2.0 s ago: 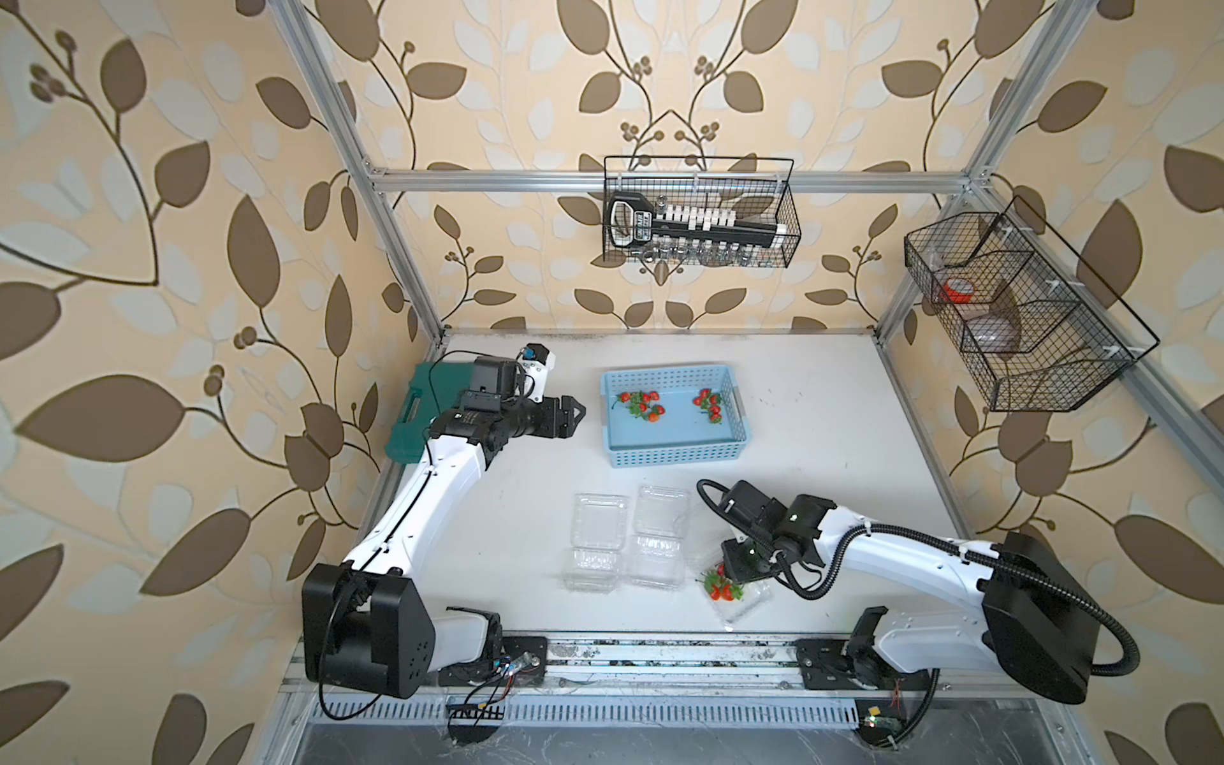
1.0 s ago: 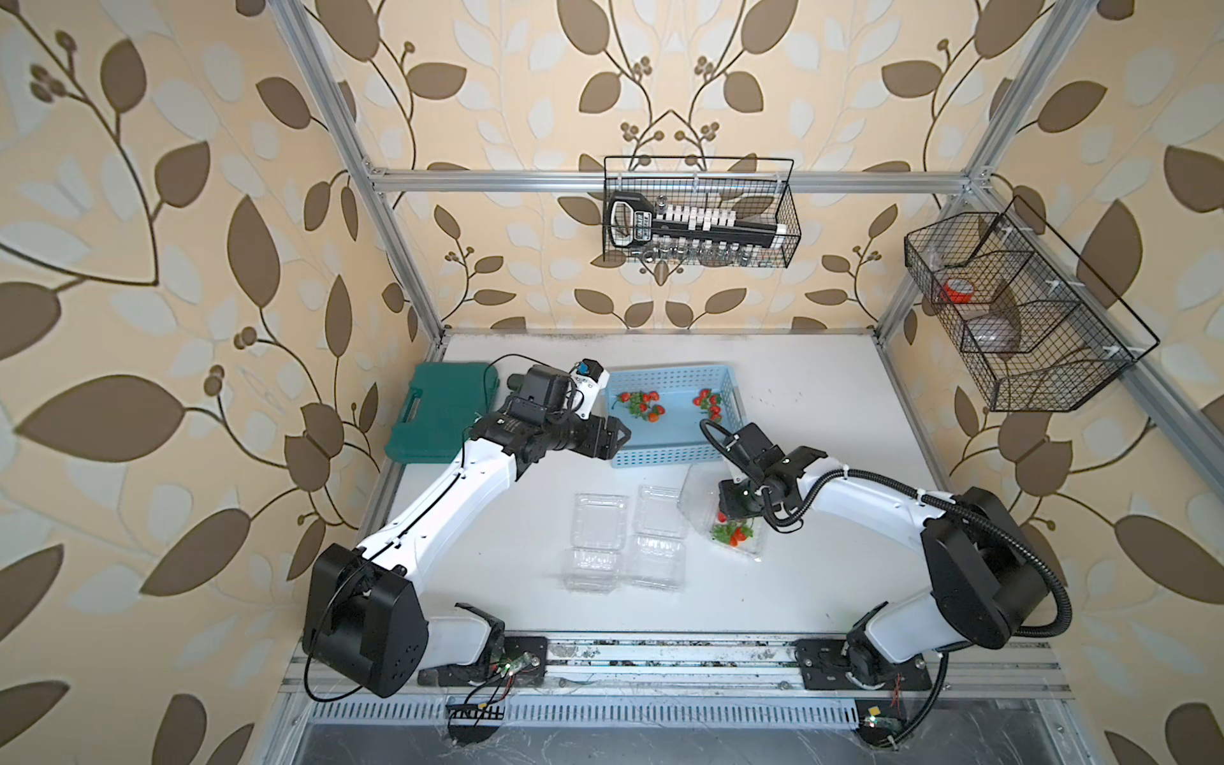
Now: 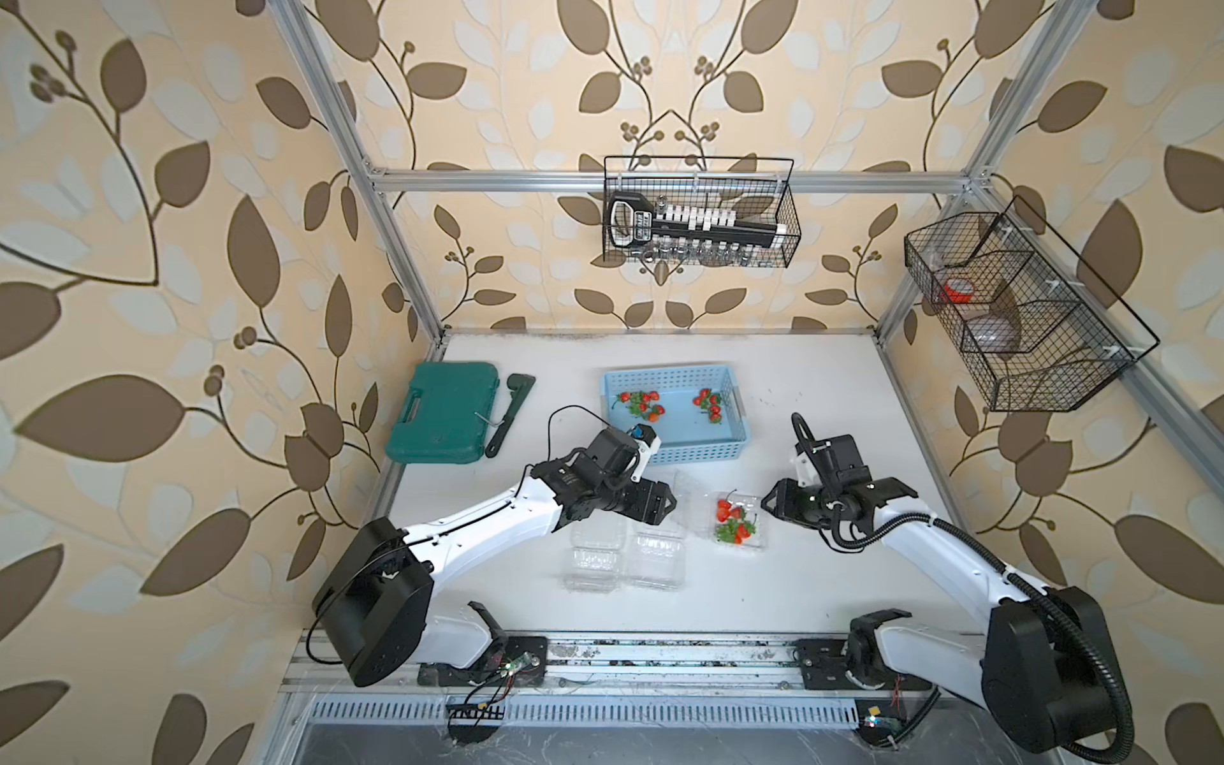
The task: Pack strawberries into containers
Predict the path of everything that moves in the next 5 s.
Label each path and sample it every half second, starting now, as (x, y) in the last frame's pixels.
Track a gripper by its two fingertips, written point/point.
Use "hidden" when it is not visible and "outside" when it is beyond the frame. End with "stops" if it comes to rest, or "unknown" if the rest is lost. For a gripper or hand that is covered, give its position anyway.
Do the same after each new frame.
robot's left gripper: (640, 492)/(674, 503) (674, 498)/(706, 510) (719, 498)/(750, 512) (739, 513)/(770, 529) (742, 517)/(772, 534) (742, 518)/(772, 534) (742, 518)/(772, 534) (741, 519)/(771, 536) (725, 494)/(756, 514) (561, 386)/(598, 382) (531, 403)/(568, 398)
robot's right gripper: (762, 505)/(778, 510) (757, 509)/(772, 516) (753, 512)/(767, 519) (773, 495)/(786, 504) (771, 489)/(784, 498) (755, 501)/(768, 509) (756, 505)/(766, 511) (756, 506)/(765, 512) (754, 491)/(768, 497) (693, 548)/(708, 543) (720, 523)/(737, 522)

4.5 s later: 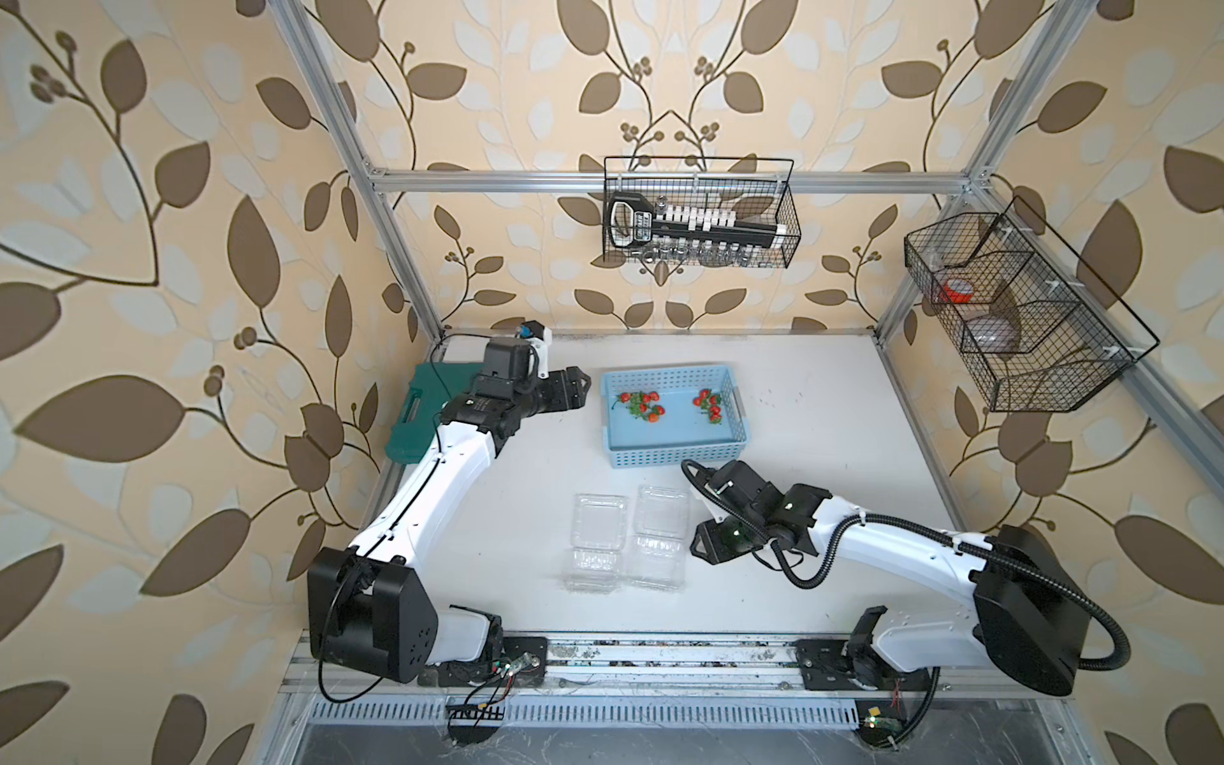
strawberry: (702, 396) (702, 396) hidden hidden hidden hidden (700, 402) hidden hidden hidden (671, 396)
robot's left gripper: (554, 385)/(590, 381) (531, 403)/(568, 398) stops
robot's right gripper: (692, 551)/(707, 546) (724, 518)/(741, 518) (759, 440)/(776, 443) (697, 393)/(715, 389) (690, 399)/(706, 392) (693, 400)/(706, 394) (695, 397)/(703, 394) (692, 383)/(705, 378) (692, 407)/(706, 398) (697, 409)/(710, 400) (704, 405)/(708, 402)

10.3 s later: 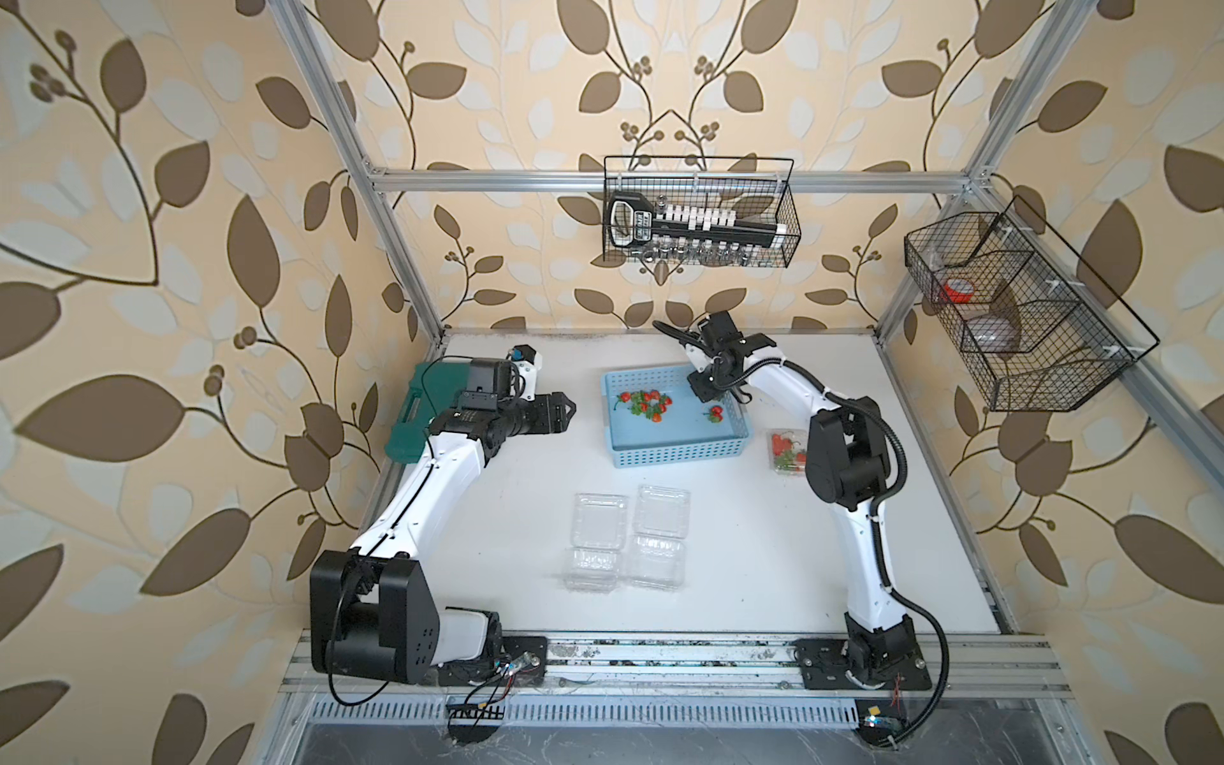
robot's right gripper: (696, 391)/(703, 387) (673, 432)/(680, 427) (655, 562)/(662, 554) (647, 552)/(660, 538) (682, 410)/(699, 405) (670, 401)/(687, 396) (662, 398)/(678, 393) (661, 397)/(676, 392) (664, 396)/(672, 394) (675, 391)/(682, 388) (643, 502)/(649, 497)

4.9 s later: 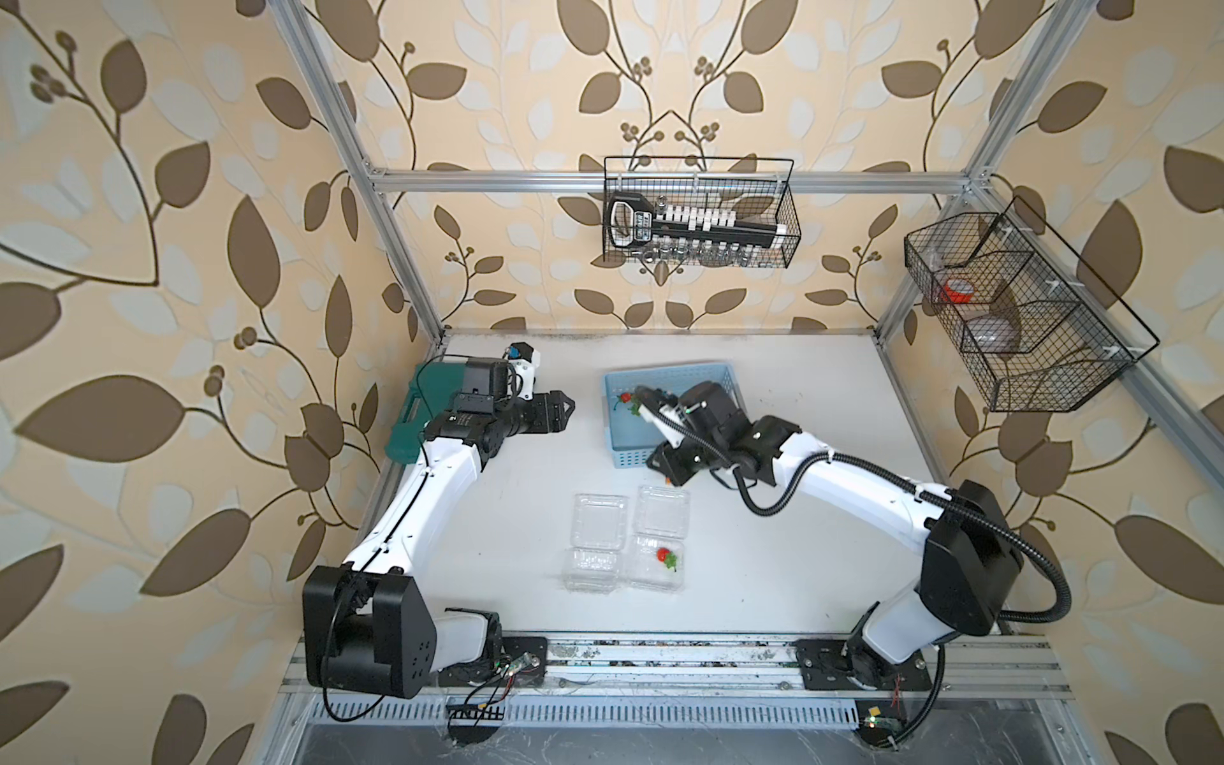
strawberry: hidden (660, 513) hidden hidden hidden hidden hidden hidden hidden (643, 555) (643, 555)
robot's right gripper: (648, 462)/(653, 458) (668, 496)/(679, 489) (659, 516)/(673, 504) (650, 516)/(667, 507) (650, 523)/(666, 515) (653, 519)/(662, 514) (654, 516)/(660, 512) (642, 562)/(648, 555) (649, 554)/(662, 542) (682, 406)/(699, 402) (658, 395)/(674, 392)

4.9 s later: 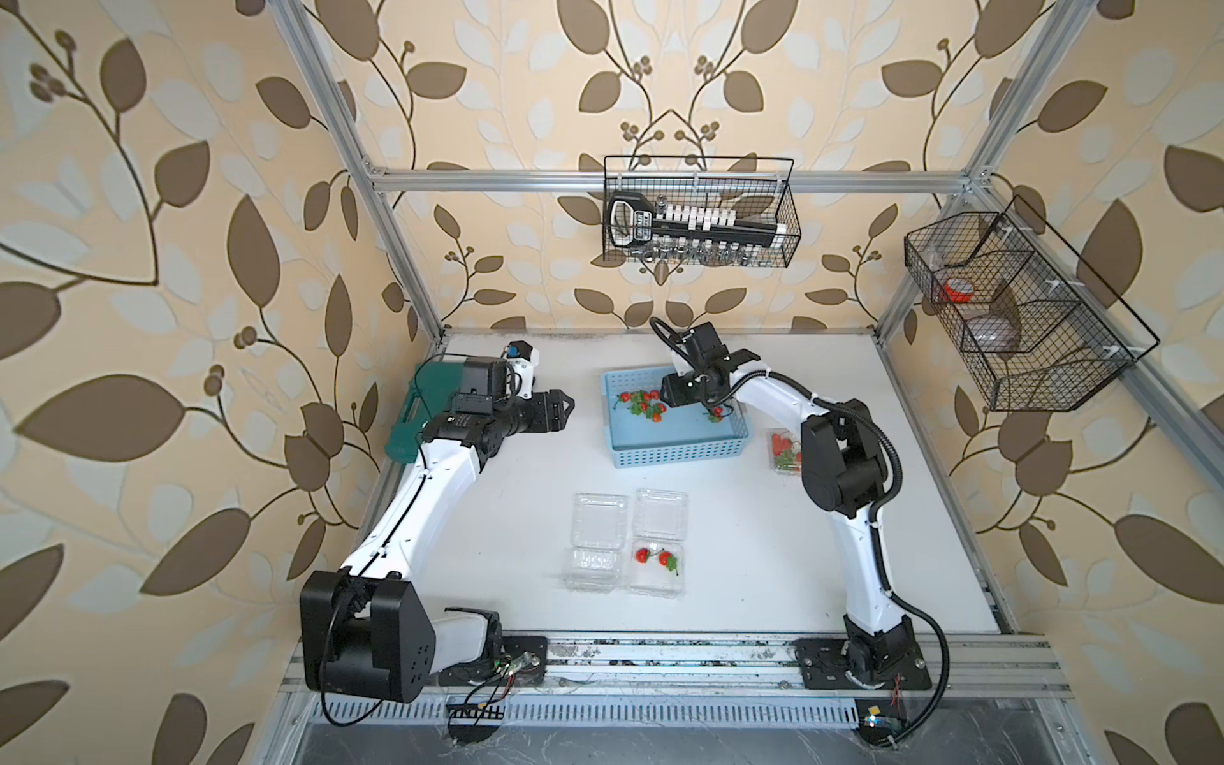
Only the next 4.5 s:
strawberry: (658, 409) (658, 409) hidden hidden hidden hidden hidden hidden (656, 564) (656, 564)
robot's right gripper: (662, 396)/(678, 393) (657, 405)/(673, 401) (650, 406)/(664, 402) (652, 405)/(658, 403) (669, 392)/(675, 391) (676, 406)/(682, 404) (655, 534)/(660, 529) (655, 569)/(665, 556) (661, 446)/(676, 438) (650, 410)/(665, 406)

